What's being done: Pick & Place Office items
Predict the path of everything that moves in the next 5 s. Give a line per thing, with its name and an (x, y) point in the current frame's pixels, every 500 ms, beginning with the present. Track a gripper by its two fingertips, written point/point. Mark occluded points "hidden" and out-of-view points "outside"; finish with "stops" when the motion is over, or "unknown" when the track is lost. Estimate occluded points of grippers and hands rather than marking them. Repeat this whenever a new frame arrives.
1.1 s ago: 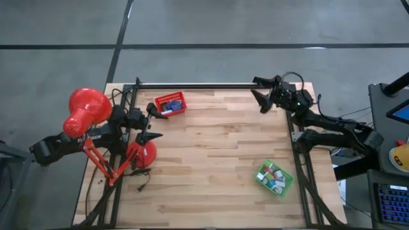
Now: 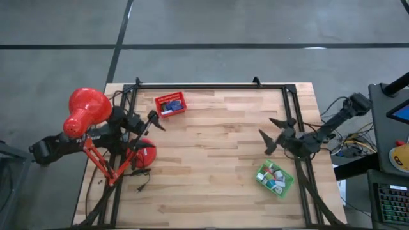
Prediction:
robot's left gripper: (166, 131)/(156, 147) (165, 126)/(156, 141) (160, 121)/(151, 136) (163, 118)/(158, 136) (163, 116)/(157, 134) (158, 119)/(149, 136) (155, 123)/(144, 139) (149, 128)/(139, 146) (154, 123)/(146, 141) (153, 125)/(144, 142) (154, 117)/(147, 134)
robot's right gripper: (259, 129)/(269, 118) (260, 132)/(268, 119) (268, 133)/(276, 120) (272, 136)/(276, 119) (270, 111)/(282, 101) (269, 116)/(280, 105) (268, 122)/(278, 110) (270, 132)/(276, 117) stops

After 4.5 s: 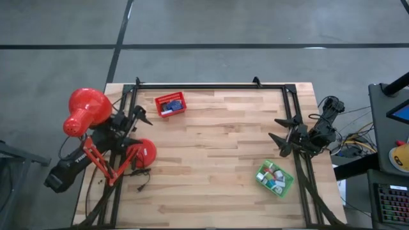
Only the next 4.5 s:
robot's left gripper: (153, 125)/(144, 142) (154, 117)/(147, 134) (159, 137)/(148, 154) (158, 146)/(151, 166) (154, 151)/(147, 170) (155, 158)/(145, 176) (159, 145)/(153, 164) stops

